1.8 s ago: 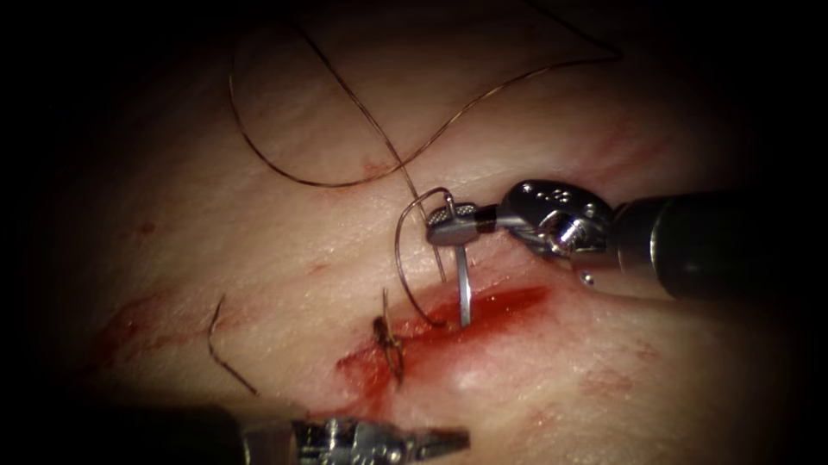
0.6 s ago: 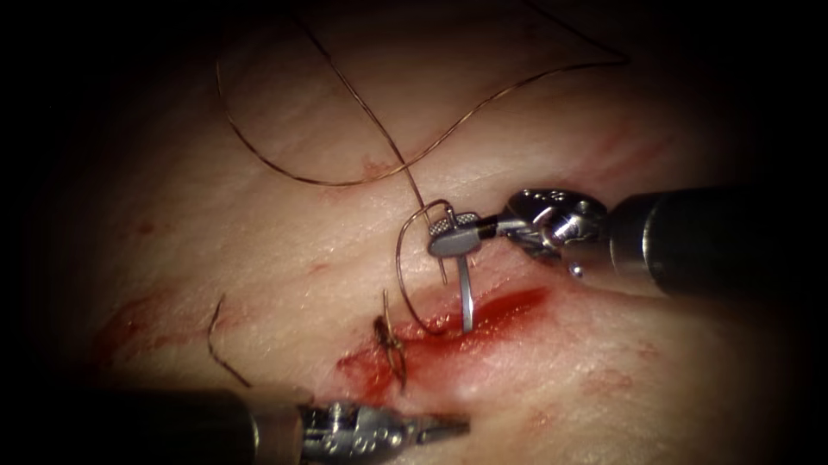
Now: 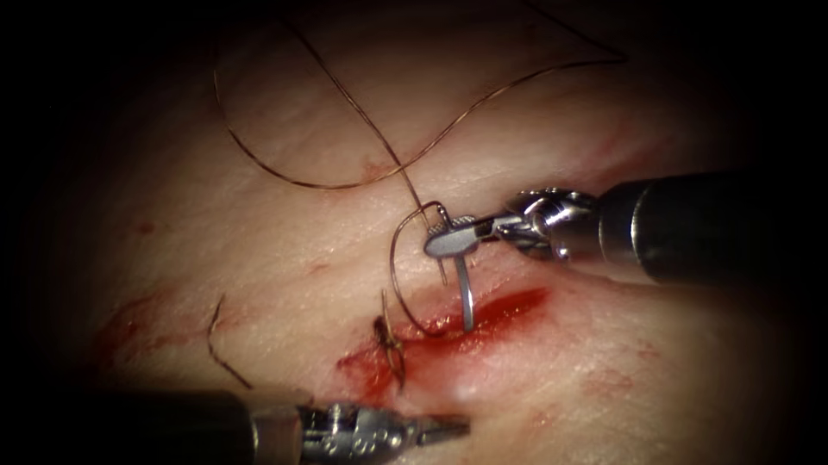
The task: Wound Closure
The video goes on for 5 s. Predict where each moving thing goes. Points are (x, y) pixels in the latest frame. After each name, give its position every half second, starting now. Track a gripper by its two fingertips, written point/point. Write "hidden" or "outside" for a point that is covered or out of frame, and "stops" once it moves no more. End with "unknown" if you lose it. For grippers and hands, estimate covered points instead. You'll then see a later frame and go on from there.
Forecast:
curved suture needle: (464, 294) (462, 298) (460, 309) (457, 326) (450, 354) (455, 374) (459, 369) (459, 353) (458, 347) stops
long brown suture thread: (382, 154) (382, 154) (378, 157) (380, 162) (388, 170) (390, 173) (388, 174) (386, 174) (387, 174) stops
left gripper: (468, 420)/(468, 431) (467, 420)/(467, 431) (466, 419)/(466, 431) (464, 418)/(464, 429) (460, 415)/(460, 426) (461, 414)/(461, 424) (459, 410)/(459, 422) (452, 404)/(455, 429) (449, 392)/(458, 446) (470, 366)/(480, 429) (485, 382)/(490, 405)
right gripper: (428, 236)/(426, 249) (427, 240)/(424, 252) (425, 258)/(424, 267) (423, 282)/(422, 290) (419, 315)/(419, 323) (427, 331)/(427, 338) (445, 303)/(448, 321) (472, 270)/(480, 301) (499, 270)/(508, 303) stops

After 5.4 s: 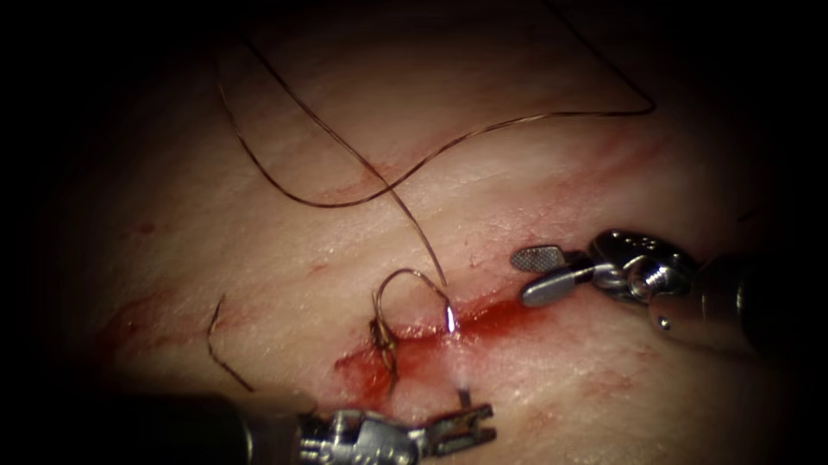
curved suture needle: (461, 375) (472, 444) (456, 399) (406, 296) (330, 151) (291, 77) (267, 35) (264, 43) (261, 49) (263, 48) (274, 54)
long brown suture thread: (391, 173) (399, 181) (413, 183) (428, 202) (435, 233) (430, 245) (426, 252) (425, 254) (423, 254) (431, 269) (434, 275)
left gripper: (490, 409)/(494, 434) outside outside (437, 339)/(442, 379) (362, 179)/(372, 224) (331, 90)/(343, 131) (309, 41)/(322, 79) (302, 53)/(316, 88) (297, 62)/(310, 96) (300, 61)/(313, 95) (312, 68)/(326, 102)
right gripper: (512, 260)/(521, 298) (512, 254)/(524, 294) (511, 268)/(522, 308) (509, 285)/(519, 327) (503, 304)/(508, 352) (489, 319)/(486, 376) (474, 328)/(467, 389) (459, 326)/(452, 385) (442, 334)/(437, 380) (474, 375)/(473, 397) outside

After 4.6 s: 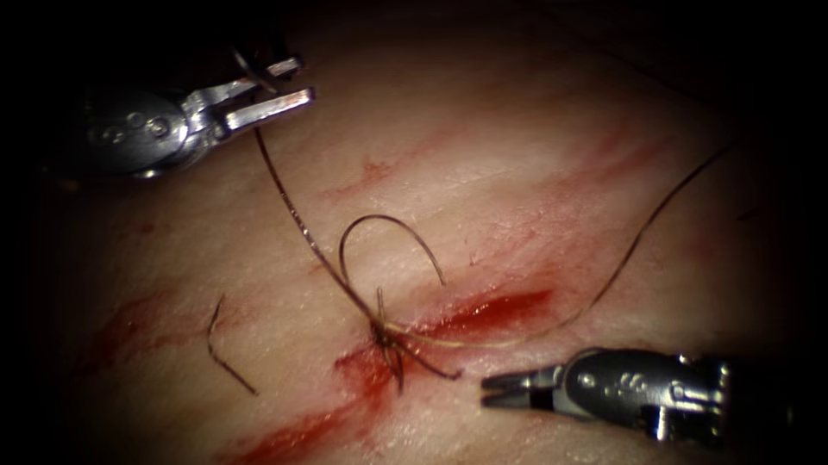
curved suture needle: (264, 48) (277, 56) (267, 57) (265, 59) (260, 62) (259, 61) (259, 62) (260, 63) (258, 64) (257, 65) (264, 75)
left gripper: (300, 61)/(313, 94) (314, 70)/(329, 103) (304, 71)/(317, 103) (301, 74)/(314, 106) (295, 76)/(308, 110) (294, 75)/(305, 108) (294, 77)/(306, 110) (295, 78)/(306, 111) (293, 79)/(305, 112) (291, 79)/(303, 112) (293, 86)/(303, 121)
right gripper: (483, 384)/(483, 402) outside (480, 398)/(483, 463) (459, 351)/(455, 415) (442, 357)/(441, 371) (463, 393)/(462, 412) (455, 379)/(451, 420) (447, 366)/(439, 427) (441, 339)/(432, 405) (425, 330)/(417, 391) outside

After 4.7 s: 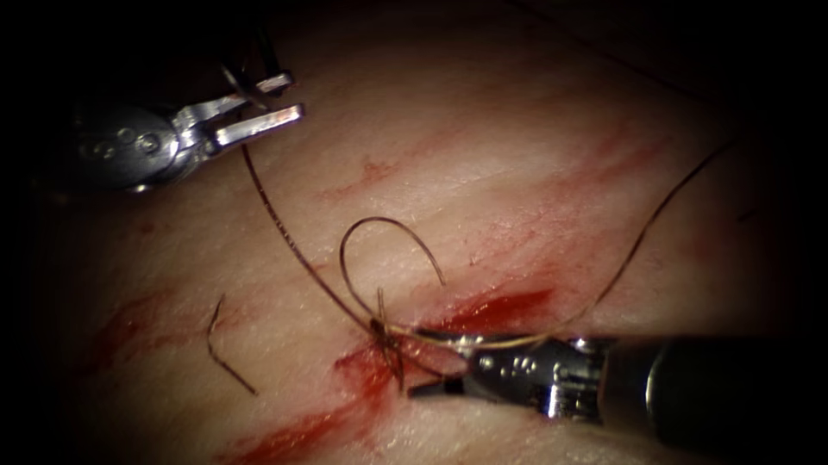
curved suture needle: (257, 65) (269, 82) (281, 99) (302, 88) stops
long brown suture thread: (431, 275) (452, 271) (474, 267) (444, 247) (414, 218) (389, 283) (391, 286) (405, 274) (429, 239) (404, 260) (379, 282)
left gripper: (290, 79)/(301, 112) (294, 91)/(303, 126) (299, 103)/(305, 139) (295, 93)/(304, 128) stops
right gripper: (415, 333)/(409, 393) outside outside outside (482, 347)/(470, 425) (449, 341)/(439, 407) (446, 360)/(440, 418) (452, 376)/(450, 394) outside outside outside

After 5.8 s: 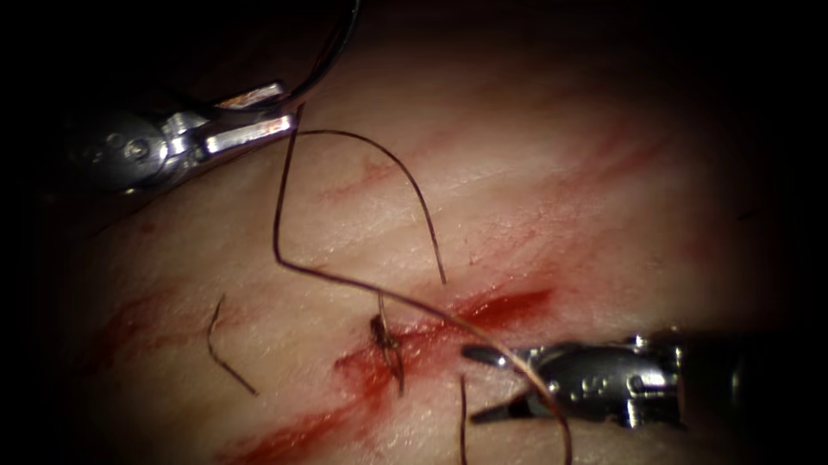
long brown suture thread: (374, 278) (381, 281) (393, 218) (415, 247) (387, 283) (397, 277) (408, 272) (418, 266) (419, 266) (419, 266) (421, 258)
right gripper: (463, 350)/(471, 418) (451, 350)/(461, 414) (436, 371)/(437, 389) (490, 425)/(490, 442) outside outside outside (481, 329)/(481, 342) (471, 334)/(478, 377) (460, 341)/(473, 407) (445, 354)/(459, 412)

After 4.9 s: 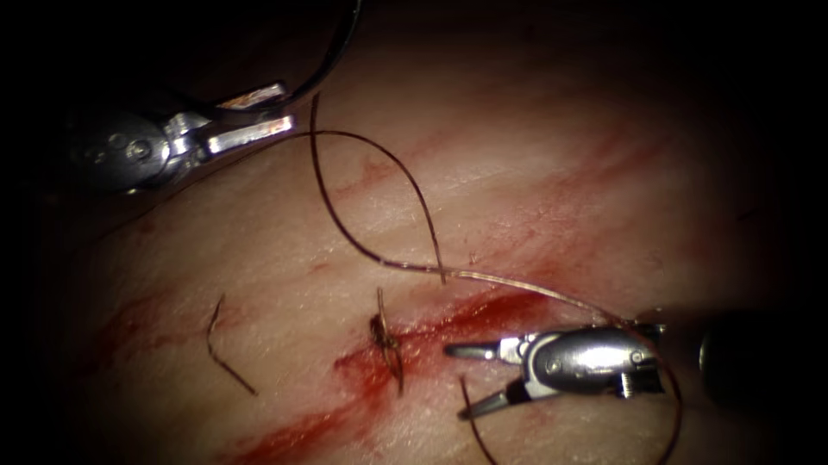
long brown suture thread: (420, 267) (422, 223) (431, 215) (454, 244) (471, 239) (470, 229) (470, 229) (467, 231) (458, 240) (454, 254) (461, 261)
right gripper: (445, 350)/(461, 415) (447, 369)/(454, 403) (448, 381)/(450, 397) outside outside outside outside (486, 334)/(492, 401) (443, 343)/(450, 412) (443, 358)/(448, 402) (449, 381)/(452, 389)

